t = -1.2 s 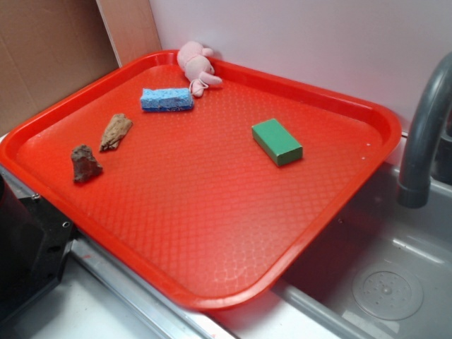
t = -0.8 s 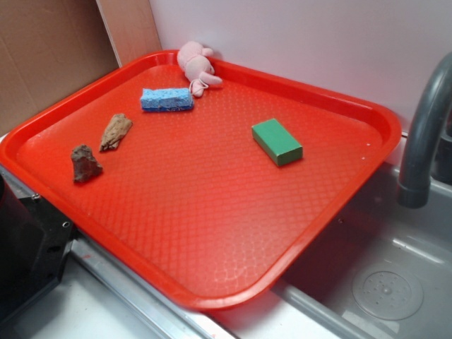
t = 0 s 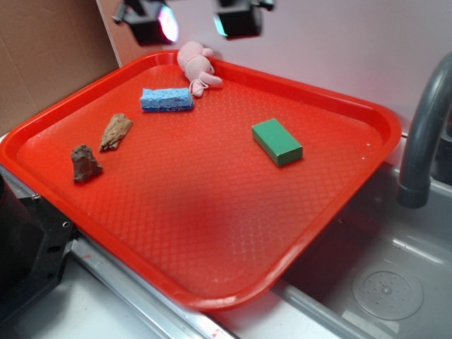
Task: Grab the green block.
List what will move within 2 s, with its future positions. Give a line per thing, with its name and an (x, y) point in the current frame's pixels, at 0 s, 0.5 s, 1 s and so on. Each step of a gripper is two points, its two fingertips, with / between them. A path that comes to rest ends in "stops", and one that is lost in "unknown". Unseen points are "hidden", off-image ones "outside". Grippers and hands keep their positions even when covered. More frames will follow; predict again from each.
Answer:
green block: (277, 142) (277, 142) (278, 142) (246, 120) (162, 59)
robot's right gripper: (181, 59)/(244, 51) (234, 116)/(290, 104) (251, 149)/(304, 140) (249, 145)/(288, 144) (152, 63)/(188, 67)

